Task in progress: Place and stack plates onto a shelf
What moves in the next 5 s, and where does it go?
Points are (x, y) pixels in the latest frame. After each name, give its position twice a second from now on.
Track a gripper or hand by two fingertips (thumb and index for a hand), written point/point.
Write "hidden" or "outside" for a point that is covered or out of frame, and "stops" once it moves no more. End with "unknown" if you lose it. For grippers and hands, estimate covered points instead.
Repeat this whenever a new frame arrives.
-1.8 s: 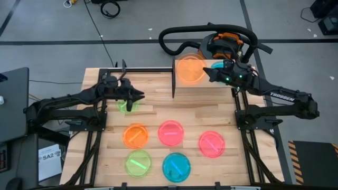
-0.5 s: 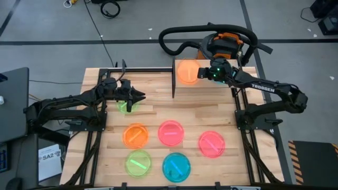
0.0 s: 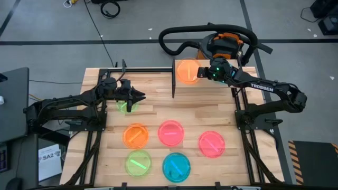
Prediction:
robot's left gripper: (145, 95)/(146, 97) (145, 95)/(146, 97) (145, 95)/(146, 97) (145, 95)/(146, 98) (145, 95)/(146, 97) (145, 95)/(146, 97) (145, 95)/(146, 97) (145, 102)/(145, 105) (131, 124)/(132, 125) (121, 123)/(123, 125) (123, 126)/(125, 127)
robot's right gripper: (200, 70)/(200, 70) (200, 69)/(201, 70) (200, 70)/(201, 70) (201, 70)/(202, 70) (200, 69)/(203, 70) (196, 69)/(198, 69) (194, 76)/(195, 76) (188, 99)/(189, 97) (185, 114)/(186, 111) (181, 118)/(182, 115) (181, 117)/(182, 115)

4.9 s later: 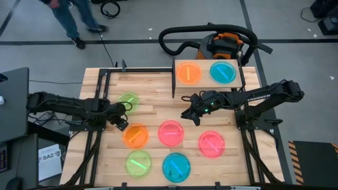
orange plastic plate: (136, 136) (136, 136) (136, 136) (136, 136) (138, 136) (140, 136) (143, 134) (148, 129) (151, 122) (151, 110) (151, 108)
orange and black vacuum cleaner: (219, 46) (219, 46) (219, 46) (219, 46) (219, 46) (219, 46) (219, 46) (219, 46) (220, 46) (226, 41) (257, 38)
human hand: (58, 6)/(54, 8) outside outside outside outside outside outside (228, 29)/(223, 32) (232, 36)/(227, 37) (244, 24)/(239, 25) (281, 15)/(275, 16)
robot's left gripper: (123, 125)/(125, 126) (124, 128)/(127, 129) (126, 129)/(127, 130) (126, 130)/(127, 130) (127, 130)/(127, 130) (131, 129)/(131, 129) (132, 128)/(133, 128) (139, 124)/(139, 124) (141, 118)/(141, 118) (140, 108)/(140, 108) (140, 106)/(140, 106)
robot's right gripper: (181, 117)/(182, 115) (181, 117)/(181, 115) (181, 117)/(181, 115) (181, 117)/(181, 115) (181, 117)/(181, 115) (180, 118)/(182, 114) (180, 117)/(181, 113) (177, 110)/(179, 107) (176, 109)/(178, 106) (170, 109)/(172, 106) (163, 108)/(165, 105)

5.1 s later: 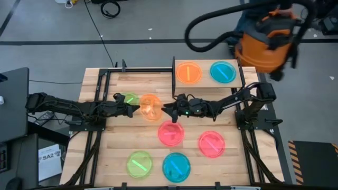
orange plastic plate: (151, 108) (151, 108) (151, 108) (151, 109) (151, 110) (151, 111) (153, 109) (158, 103) (172, 91) (197, 76) (217, 70)
orange and black vacuum cleaner: (264, 38) (291, 52) (318, 67) hidden hidden hidden hidden hidden hidden hidden hidden
robot's right gripper: (161, 108)/(163, 105) (160, 107)/(161, 105) (161, 106)/(162, 105) (161, 106)/(162, 105) (161, 105)/(161, 105) (161, 105)/(161, 105) (162, 104)/(162, 104) (169, 97)/(169, 97) (182, 86)/(182, 86) (210, 72)/(210, 72) (230, 71)/(230, 71)

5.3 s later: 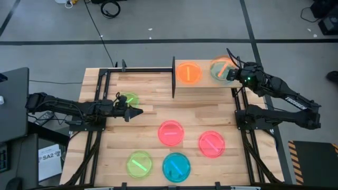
orange plastic plate: (224, 69) (226, 70) (226, 71) (226, 71) (224, 73) (221, 75) stops
robot's right gripper: (235, 70)/(235, 70) (238, 70)/(238, 70) (238, 70)/(238, 70) (237, 71)/(237, 71) (236, 71)/(237, 71) (235, 71)/(236, 71) (235, 71)/(238, 71) (232, 72)/(236, 73) (223, 81)/(226, 80) (210, 82)/(213, 81) (195, 92)/(197, 90)

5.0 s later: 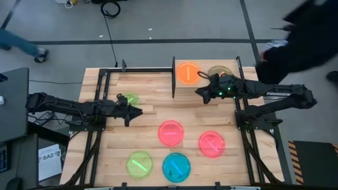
green plastic plate: (128, 103) (128, 103) (128, 103) (128, 103) (128, 103) (128, 103) (128, 103) (128, 103) (128, 103) (130, 103) (138, 104)
robot's left gripper: (142, 111)/(143, 113) (142, 110)/(142, 114) (134, 108)/(134, 112) (130, 110)/(131, 113) (129, 111)/(130, 114) (130, 111)/(131, 115) (130, 111)/(131, 114) (130, 111)/(131, 113) (132, 111)/(132, 112) (133, 112)/(133, 112) (140, 109)/(140, 109)
robot's right gripper: (195, 92)/(197, 90) (184, 100)/(186, 98) (177, 105)/(178, 103) (174, 106)/(175, 103) stops

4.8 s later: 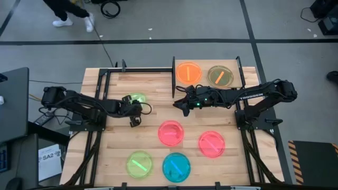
green plastic plate: (135, 103) (142, 105) (152, 108) (152, 104) (152, 100) (156, 99) (157, 98) (157, 99) (158, 100) stops
robot's left gripper: (138, 110)/(138, 110) (144, 111)/(144, 111) (150, 117)/(150, 117) (150, 118)/(150, 118) (149, 112)/(149, 112) (152, 111)/(152, 111) stops
robot's right gripper: (173, 105)/(175, 103) (173, 104)/(175, 103) (173, 103)/(175, 102) (173, 103)/(175, 102) (172, 98)/(173, 98) stops

